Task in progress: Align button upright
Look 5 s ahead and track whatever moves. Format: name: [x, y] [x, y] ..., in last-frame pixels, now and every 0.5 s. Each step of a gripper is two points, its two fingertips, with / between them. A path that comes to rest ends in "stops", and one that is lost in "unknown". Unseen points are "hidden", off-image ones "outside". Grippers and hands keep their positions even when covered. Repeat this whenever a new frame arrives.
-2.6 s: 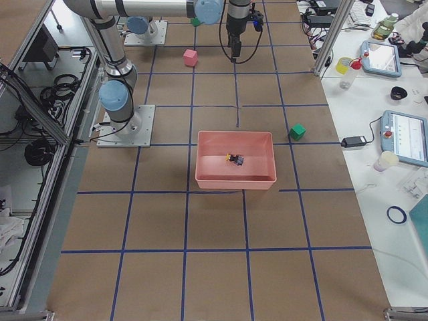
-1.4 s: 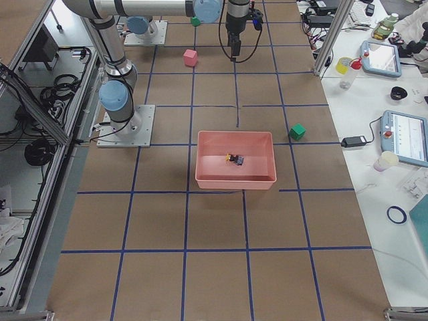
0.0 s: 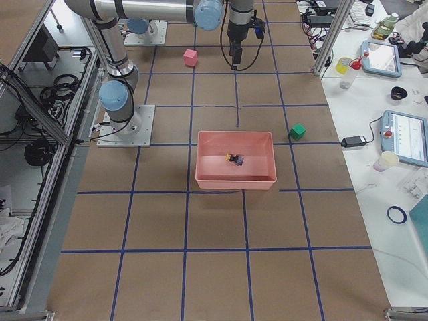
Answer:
robot's right gripper: [232, 57]/[234, 71] [239, 81]/[238, 96] [242, 107]/[237, 122] [242, 129]/[238, 145] [238, 138]/[232, 154] [234, 145]/[227, 159] [234, 148]/[226, 162] [234, 149]/[226, 163] [233, 150]/[225, 164] [230, 155]/[227, 161] [236, 152]/[233, 158]

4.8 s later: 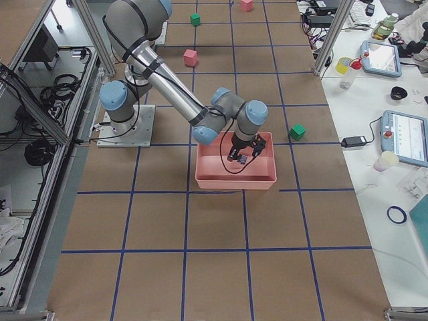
yellow-capped push button: [238, 159] [247, 148] [256, 135] [258, 110] [255, 87] [251, 66] [250, 66] stops
robot's left gripper: outside outside outside outside outside outside outside outside/[227, 1] outside/[228, 3] outside/[229, 3] [231, 2]/[233, 11]
robot's right gripper: [234, 154]/[230, 160] [240, 147]/[236, 153] [247, 136]/[246, 143] [253, 99]/[254, 105] [248, 75]/[249, 81] [245, 67]/[245, 72] [243, 65]/[242, 70] [243, 67]/[243, 71] [243, 66]/[243, 71] [243, 58]/[245, 68] [243, 53]/[246, 65]

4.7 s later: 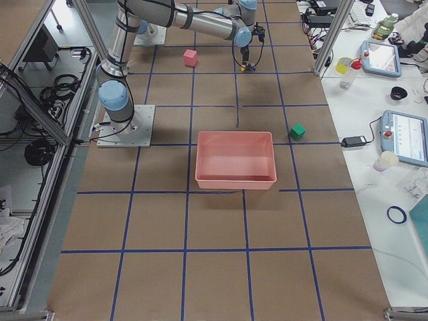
yellow-capped push button: [248, 68] [248, 68] [248, 68] [248, 68] [248, 68] [248, 68] [248, 67] [249, 67] [250, 59] [243, 59] [233, 62]
robot's left gripper: outside/[230, 4] [232, 7]/[234, 16] [235, 23]/[237, 32] [239, 40]/[241, 50] [241, 54]/[244, 64] [244, 60]/[247, 70] [245, 64]/[247, 72] [245, 66]/[246, 70] [247, 58]/[249, 63] [240, 53]/[243, 56] [229, 62]/[235, 64]
robot's right gripper: [243, 55]/[245, 65] [246, 55]/[250, 67] [239, 46]/[242, 58] [234, 42]/[237, 56] [234, 42]/[236, 55] [235, 43]/[237, 56] [233, 43]/[235, 55] [229, 43]/[231, 56] stops

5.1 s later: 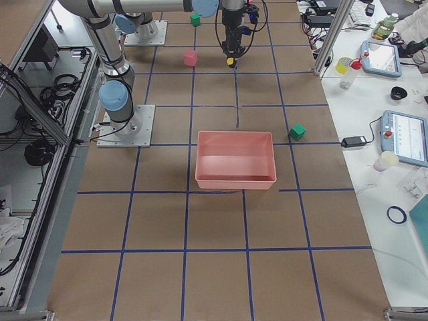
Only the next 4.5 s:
robot's left gripper: [228, 62]/[234, 64] [230, 58]/[237, 60] [232, 63]/[238, 64] [234, 65]/[240, 66] [231, 62]/[242, 64] [234, 47]/[248, 50] [230, 22]/[236, 28] outside/[235, 0] outside outside

